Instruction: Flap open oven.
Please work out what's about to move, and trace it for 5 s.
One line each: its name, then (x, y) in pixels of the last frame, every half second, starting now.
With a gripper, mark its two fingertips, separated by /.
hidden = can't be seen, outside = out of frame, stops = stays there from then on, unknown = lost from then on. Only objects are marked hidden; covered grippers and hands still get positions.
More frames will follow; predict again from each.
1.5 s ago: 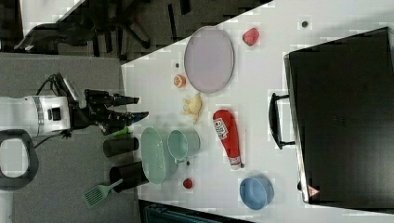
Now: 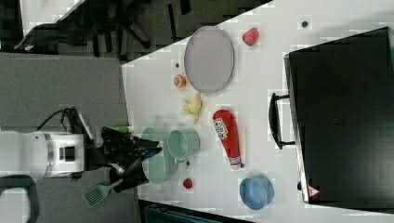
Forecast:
oven door with black handle: (290, 121) (290, 121) (290, 121) (290, 121) (290, 121) (289, 121) (284, 120) (281, 119) stops
robot gripper: (159, 143)/(162, 149) (213, 134)/(214, 138) (250, 129)/(249, 132) (272, 126)/(271, 130) (292, 124)/(290, 127) (291, 123)/(289, 126) (278, 121)/(277, 124) (270, 120)/(269, 122) (264, 119)/(263, 121) (256, 117)/(255, 119) (201, 108)/(203, 112)

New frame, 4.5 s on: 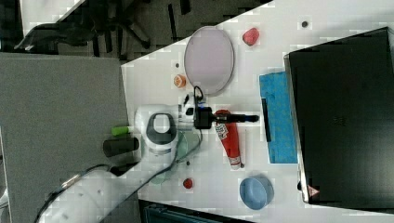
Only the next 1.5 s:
robot gripper: (259, 118)/(257, 120) (203, 109)/(205, 113) (168, 114)/(171, 120) (149, 132)/(152, 137)

